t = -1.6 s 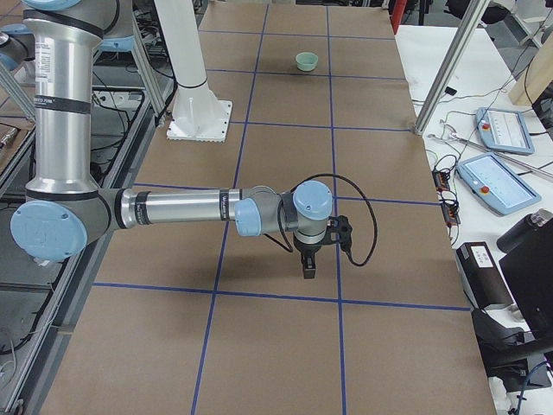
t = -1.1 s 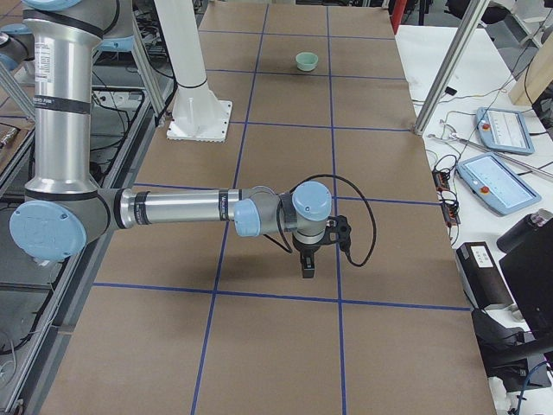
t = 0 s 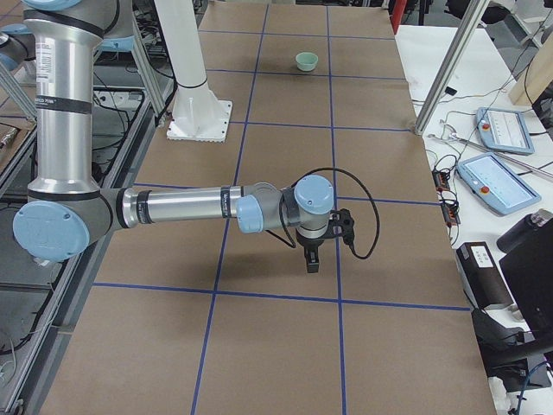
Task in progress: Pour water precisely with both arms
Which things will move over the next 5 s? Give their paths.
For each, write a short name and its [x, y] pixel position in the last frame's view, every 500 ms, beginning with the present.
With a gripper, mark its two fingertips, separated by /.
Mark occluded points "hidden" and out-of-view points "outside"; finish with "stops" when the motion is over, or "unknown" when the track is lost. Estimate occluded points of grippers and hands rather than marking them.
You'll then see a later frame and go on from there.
pale green bowl: [307, 61] [307, 61] [307, 61] [307, 61] [307, 61] [307, 61] [307, 61] [308, 70] [312, 90] [314, 108] [312, 114]
robot's left gripper: outside outside [316, 11]/[314, 16] [309, 37]/[309, 43] [308, 47]/[307, 53] [309, 50]/[308, 57] [307, 55]/[307, 59] [309, 58]/[309, 59] [315, 71]/[315, 71] [312, 103]/[313, 104] [308, 113]/[308, 113]

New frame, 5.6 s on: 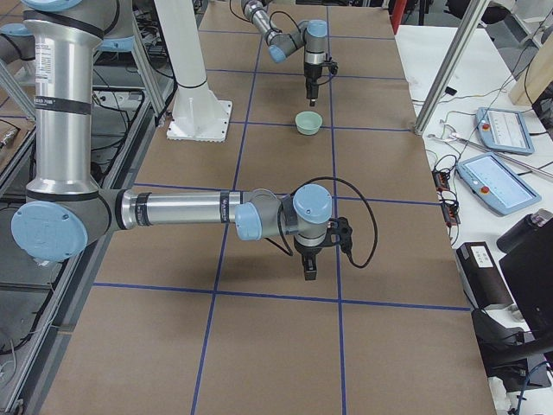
light blue cup: hidden [316, 228] [316, 228] [316, 228] [316, 228] [317, 228] [317, 227] [318, 227] [319, 226] [320, 225] [328, 193]
robot's left gripper: [310, 101]/[313, 107] [306, 86]/[310, 93] [306, 85]/[310, 92] [306, 84]/[310, 91] [305, 83]/[309, 89] [305, 82]/[309, 89] [305, 83]/[309, 89] [305, 83]/[309, 89] [305, 82]/[309, 89] [305, 82]/[309, 89] [308, 78]/[311, 84]
robot's right gripper: [305, 245]/[309, 274] [303, 235]/[311, 261] [297, 224]/[310, 247] [298, 225]/[312, 245] [302, 220]/[315, 240] [306, 221]/[319, 241] [308, 218]/[321, 238] [309, 217]/[322, 237] [311, 218]/[323, 238] [313, 219]/[323, 234] [326, 195]/[336, 209]

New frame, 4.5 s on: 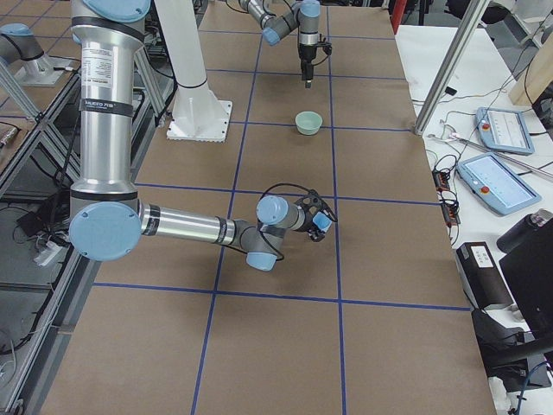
light blue cup: [320, 225] [328, 191] [337, 157] [332, 139] [324, 125] [316, 112] [316, 110] [315, 112] [313, 114] stops
robot's left gripper: [305, 82]/[309, 89] [308, 77]/[311, 84] [315, 65]/[317, 71] [319, 62]/[320, 69] stops
robot's right gripper: [313, 218]/[323, 233] [328, 193]/[338, 206] [335, 153]/[345, 164] [324, 120]/[333, 128] [315, 111]/[324, 117] [311, 108]/[319, 115] [311, 106]/[319, 113] [309, 106]/[317, 113] [308, 112]/[317, 116] [306, 116]/[317, 116] [303, 116]/[314, 114]

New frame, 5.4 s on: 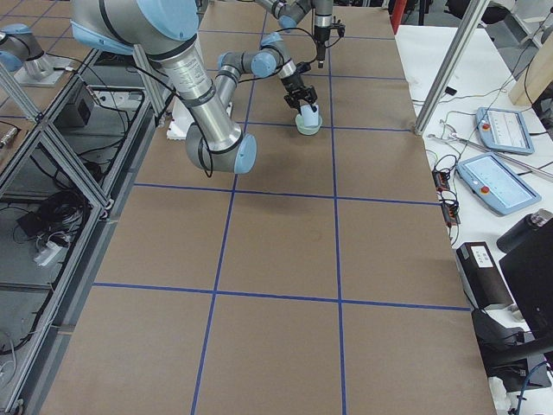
light blue cup: [310, 116] [312, 115] [313, 114] [314, 113] [316, 113] [317, 111] [318, 114] [319, 120] [320, 126] [323, 146] [327, 168]
robot's right gripper: [303, 115]/[315, 112] [305, 116]/[317, 111] [307, 116]/[319, 109] [308, 116]/[321, 108] [309, 117]/[321, 108] [310, 116]/[322, 107] [311, 112]/[322, 102] [311, 111]/[324, 102] [313, 125]/[326, 123] [317, 135]/[328, 140] [320, 164]/[331, 172]

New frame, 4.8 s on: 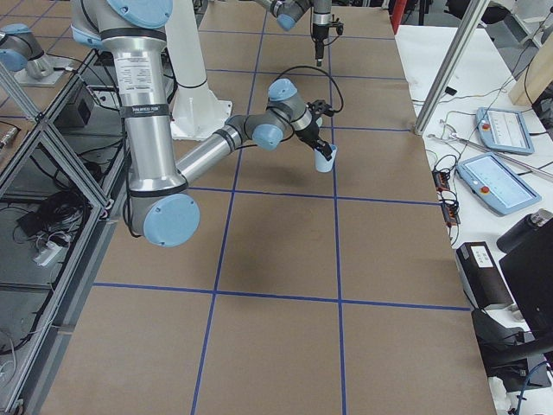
light blue cup: [325, 158] [330, 184] [335, 198] [339, 212] [336, 210] [332, 212] [327, 214] [323, 214] [321, 214] stops
robot's right gripper: [319, 153]/[330, 160] [324, 178]/[335, 188] [331, 200]/[342, 213] [332, 204]/[343, 217] [330, 202]/[341, 215] [326, 209]/[337, 223] [320, 208]/[331, 221] [315, 210]/[326, 222] [314, 209]/[326, 222] [311, 206]/[327, 224] [311, 204]/[327, 221]

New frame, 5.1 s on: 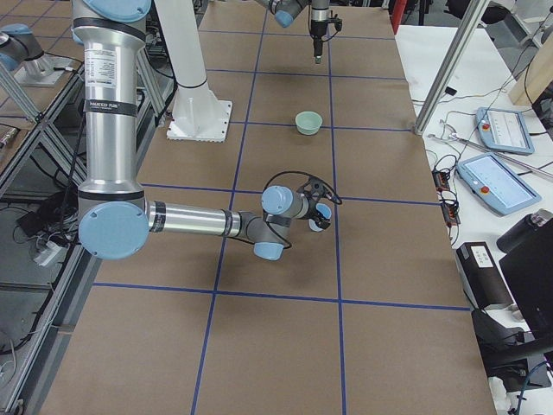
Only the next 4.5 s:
pale green bowl: [308, 123] [308, 123] [308, 123] [308, 123] [308, 123] [308, 123] [308, 123] [310, 110] [311, 98] [312, 87]
robot's left gripper: [317, 58]/[318, 64] [316, 58]/[318, 64] [316, 58]/[318, 65] [315, 61]/[317, 67] [309, 84]/[311, 92] [309, 103]/[311, 113] [309, 110]/[310, 119] [308, 114]/[309, 118] [313, 105]/[313, 105] [312, 75]/[312, 76]
robot's right gripper: [312, 204]/[328, 221] [307, 202]/[323, 220] [314, 206]/[330, 225] [327, 220]/[343, 242] [334, 230]/[350, 252] [328, 233]/[343, 256] [326, 234]/[340, 257] stops

